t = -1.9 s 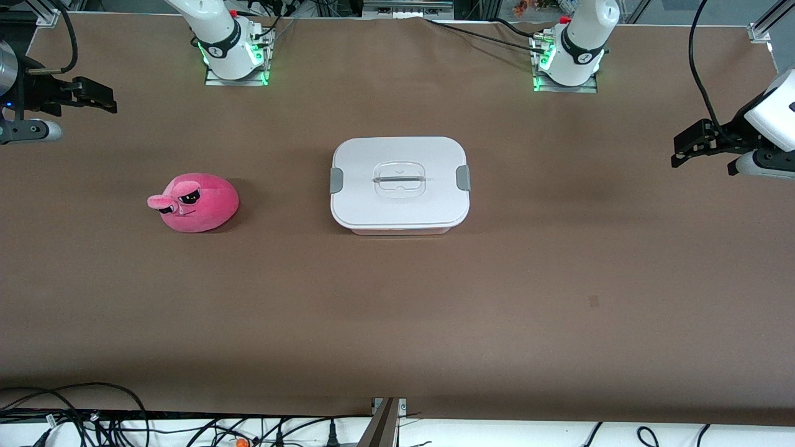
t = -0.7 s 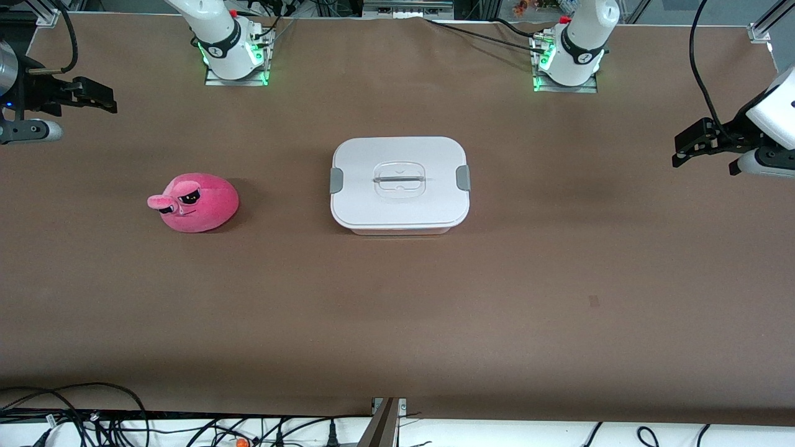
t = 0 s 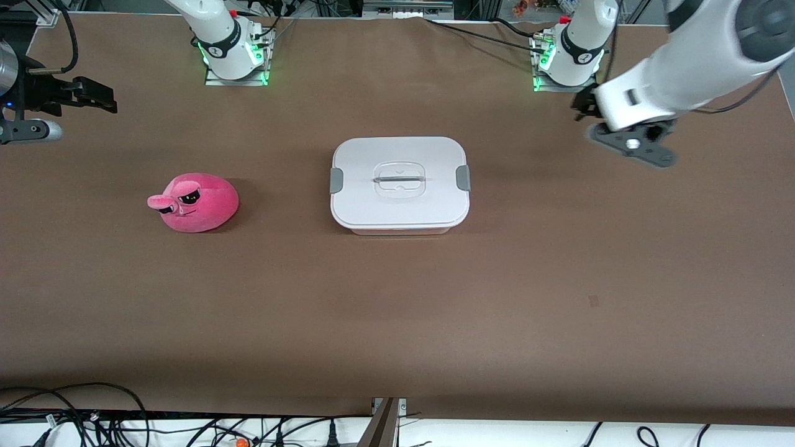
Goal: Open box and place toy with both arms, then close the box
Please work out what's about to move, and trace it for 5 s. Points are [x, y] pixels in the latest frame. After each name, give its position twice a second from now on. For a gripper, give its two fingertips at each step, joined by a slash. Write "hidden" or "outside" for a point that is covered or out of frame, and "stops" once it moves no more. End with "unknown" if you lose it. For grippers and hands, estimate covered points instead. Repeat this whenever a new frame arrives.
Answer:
white box lid with grey clips: [400, 183] [400, 183] [400, 183] [400, 183] [398, 181] [394, 176] [428, 176] [517, 181] [606, 187] [669, 185] [680, 185]
pink plush toy: [196, 202] [196, 202] [196, 202] [196, 202] [196, 202] [196, 202] [197, 203] [199, 205] [200, 207] [203, 215] [224, 200]
robot's left gripper: [576, 117]/[620, 135] [474, 140]/[502, 170] [402, 150]/[419, 183] [399, 161]/[412, 192] [401, 180]/[403, 187] [401, 179]/[401, 182] [393, 156]/[394, 159] [480, 141]/[481, 144] [604, 180]/[606, 184] [684, 179]/[685, 183] [680, 179]/[680, 183]
robot's right gripper: [62, 111]/[113, 108] [62, 111]/[113, 108] [62, 111]/[113, 108] [73, 136]/[122, 133] [107, 171]/[150, 168] [131, 184]/[169, 178] [141, 189]/[175, 178] [148, 200]/[181, 188] [167, 209]/[190, 200] [183, 213]/[190, 210] [200, 203]/[203, 201]

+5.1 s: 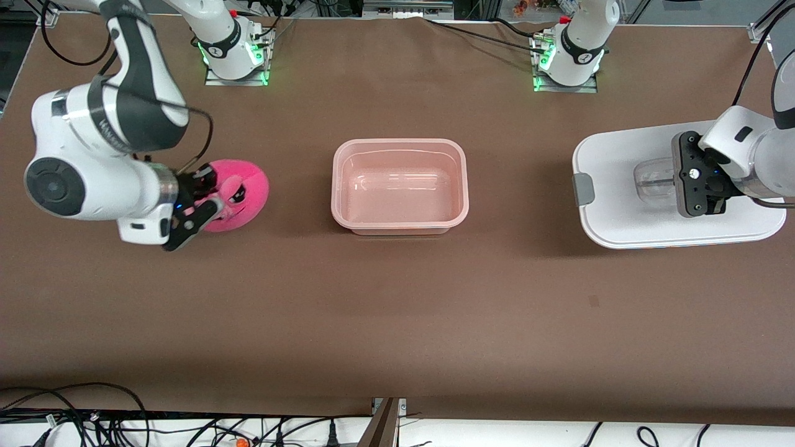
white box lid with grey clips: [679, 185] [671, 184] [667, 184] [667, 185] [667, 185] [667, 185] [645, 182] [572, 182] [479, 183] [401, 184] [396, 185]
pink plush toy: [230, 195] [280, 171] [310, 162] [329, 162] [351, 159] [386, 179] [393, 187] hidden hidden hidden hidden
robot's left gripper: [681, 179]/[681, 183] [673, 178]/[674, 182] [667, 179]/[667, 183] [669, 179]/[669, 183] [669, 179]/[669, 183] [669, 179]/[669, 183] [658, 177]/[658, 181] [564, 170]/[563, 174] [462, 176]/[462, 179] [403, 180]/[402, 183] [397, 182]/[397, 185]
robot's right gripper: [208, 194]/[211, 192] [276, 159]/[278, 156] [326, 145]/[328, 142] [340, 156]/[342, 153] [368, 165]/[377, 156] [354, 148]/[386, 125] [305, 171]/[344, 152] [160, 216]/[207, 210] [105, 214]/[154, 212] [58, 188]/[109, 190] [48, 159]/[102, 162]

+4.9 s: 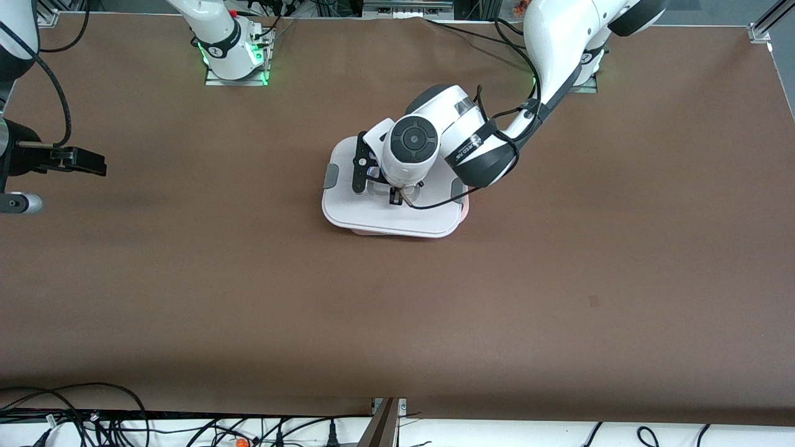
robot's left gripper: [396, 181]/[396, 184] [399, 184]/[399, 187] [400, 183]/[400, 186] [403, 179]/[403, 182] [402, 175]/[403, 178] [402, 171]/[403, 181] [428, 145]/[439, 181] [522, 169]/[554, 205] [638, 188]/[687, 217] [678, 166]/[728, 175] [663, 157]/[715, 160]
robot's right gripper: [48, 167]/[102, 170] [55, 130]/[108, 132] [28, 118]/[80, 123] [34, 124]/[86, 128] stops

